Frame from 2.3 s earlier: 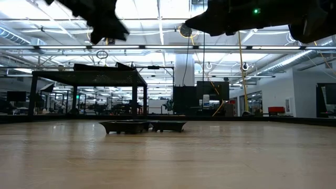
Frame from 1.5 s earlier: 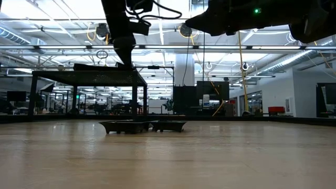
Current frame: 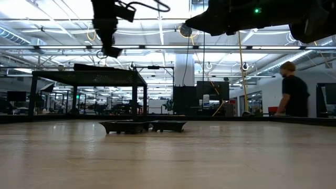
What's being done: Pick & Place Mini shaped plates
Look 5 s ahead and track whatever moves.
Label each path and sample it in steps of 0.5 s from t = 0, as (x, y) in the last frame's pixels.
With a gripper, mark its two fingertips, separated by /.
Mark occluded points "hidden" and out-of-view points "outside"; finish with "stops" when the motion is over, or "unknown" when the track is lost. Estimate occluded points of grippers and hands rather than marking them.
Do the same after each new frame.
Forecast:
small black plate: (112, 51) (107, 58) (107, 62) (106, 67) stops
small black plate: (168, 126) (168, 126) (168, 126) (168, 126) (168, 126) (168, 126) (168, 126) (168, 126) (168, 125) (166, 122) (163, 90)
robot's left gripper: (111, 53)/(111, 53) (101, 59)/(101, 59) (101, 62)/(101, 62) (102, 58)/(101, 61) (97, 53)/(97, 56) (103, 25)/(104, 22) (102, 27)/(101, 25) (103, 21)/(102, 17) (103, 22)/(101, 17) (103, 24)/(101, 19) (107, 18)/(101, 10)
robot's right gripper: (187, 24)/(194, 24) (187, 24)/(194, 23) (187, 24)/(194, 23) (187, 24)/(194, 23) (188, 24)/(194, 23) (184, 35)/(189, 35) (167, 87)/(171, 91) (164, 114)/(169, 115) (169, 125)/(171, 124) (169, 118)/(169, 118) (171, 46)/(171, 46)

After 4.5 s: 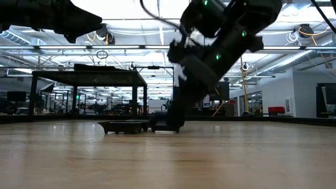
small black plate: (166, 122) (163, 90) (160, 58) (159, 44) (151, 39) (127, 40) (106, 48) (105, 60) (105, 65) stops
robot's left gripper: (103, 24)/(101, 19) (107, 18)/(101, 10) (146, 35)/(147, 30) (151, 43)/(155, 42) (151, 38)/(152, 38) (120, 30)/(120, 30) (98, 51)/(99, 50) (99, 58)/(100, 57) (99, 57)/(102, 54) (108, 46)/(111, 40) (96, 2)/outside
robot's right gripper: (169, 118)/(169, 118) (171, 46)/(171, 46) (166, 39)/(166, 39) (165, 33)/(165, 33) (165, 34)/(165, 33) (163, 27)/(173, 26) (162, 28)/(173, 28) (162, 28)/(173, 29) (162, 28)/(173, 29) (160, 27)/(171, 28) (151, 66)/(161, 71)

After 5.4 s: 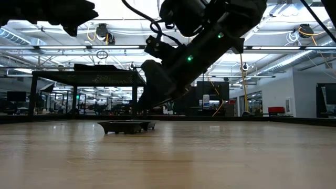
small black square plate: (143, 125) (143, 125) (143, 125) (143, 124) (143, 115) (141, 68) (151, 49) (151, 49) (149, 49) (144, 51) (124, 51)
robot's left gripper: (98, 13)/(94, 6) (99, 15)/(94, 8) (99, 15)/(94, 8) (99, 15)/(94, 8) (99, 15)/(94, 8) (102, 27)/(98, 20) (127, 41)/(127, 38) (140, 42)/(143, 41) (143, 42)/(144, 41) (143, 42)/(143, 41) (114, 37)/(114, 37)
robot's right gripper: (137, 107)/(147, 107) (144, 117)/(150, 117) (148, 120)/(153, 119) (151, 122)/(153, 122) (152, 120)/(152, 120) (153, 61)/(153, 61) (162, 42)/(162, 42) (162, 42)/(162, 42) (161, 40)/(161, 40) (158, 39)/(158, 39) (154, 39)/(162, 37)

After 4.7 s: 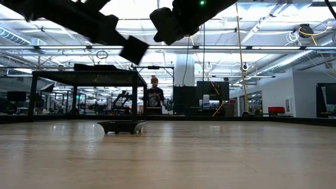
small black square plate: (134, 50) (118, 52) (104, 55) (104, 61) (104, 66) (107, 66) (111, 64) (111, 65) stops
small black square plate: (122, 127) (122, 127) (122, 127) (122, 127) (122, 127) (122, 127) (122, 127) (122, 127) (122, 127) (122, 127) (130, 121)
robot's left gripper: (132, 44)/(132, 44) (106, 43)/(106, 43) (100, 51)/(101, 51) (102, 50)/(105, 48) (89, 55)/(93, 55) (91, 62)/(94, 62) (100, 58)/(103, 57) (98, 59)/(101, 59) (105, 32)/(106, 30) (102, 19)/(100, 15) (102, 19)/(100, 16)
robot's right gripper: (157, 39)/(158, 39) (153, 39)/(163, 37) (153, 39)/(163, 37) (150, 39)/(160, 38) (141, 40)/(151, 40) (142, 40)/(151, 41) (142, 40)/(151, 41) (142, 40)/(151, 41) (135, 63)/(144, 67) (131, 112)/(139, 113) (140, 121)/(146, 120)

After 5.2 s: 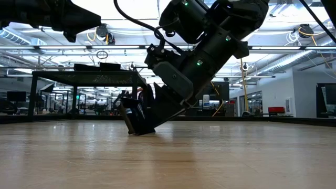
small black square plate: (135, 117) (133, 115) (130, 71) (140, 27) (140, 25) (140, 25) (127, 25) (109, 36) (110, 54) (110, 58) (110, 62)
robot's left gripper: (102, 21)/(100, 17) (101, 22)/(100, 19) (99, 15)/(95, 11) (116, 28)/(116, 22) (129, 25)/(130, 19) (132, 28)/(134, 25) (123, 27)/(123, 27) (104, 37)/(104, 37) (105, 57)/(105, 57) (104, 57)/(108, 53) (102, 29)/(104, 19)
robot's right gripper: (143, 126)/(148, 126) (145, 125)/(146, 125) (142, 82)/(142, 82) (153, 34)/(153, 34) (153, 31)/(153, 31) (153, 31)/(153, 31) (149, 27)/(154, 26) (144, 25)/(157, 25) (140, 24)/(152, 24) stops

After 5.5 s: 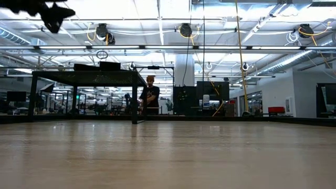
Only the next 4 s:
robot's left gripper: (76, 12)/outside (74, 21)/(61, 10) (72, 27)/(58, 17) (74, 28)/(60, 20) (88, 50)/(81, 44) (89, 54)/(85, 51) stops
robot's right gripper: outside (218, 21)/(217, 30) (248, 24)/(245, 33) (262, 48)/(256, 55) (261, 43)/(255, 50) (261, 39)/(255, 46) stops

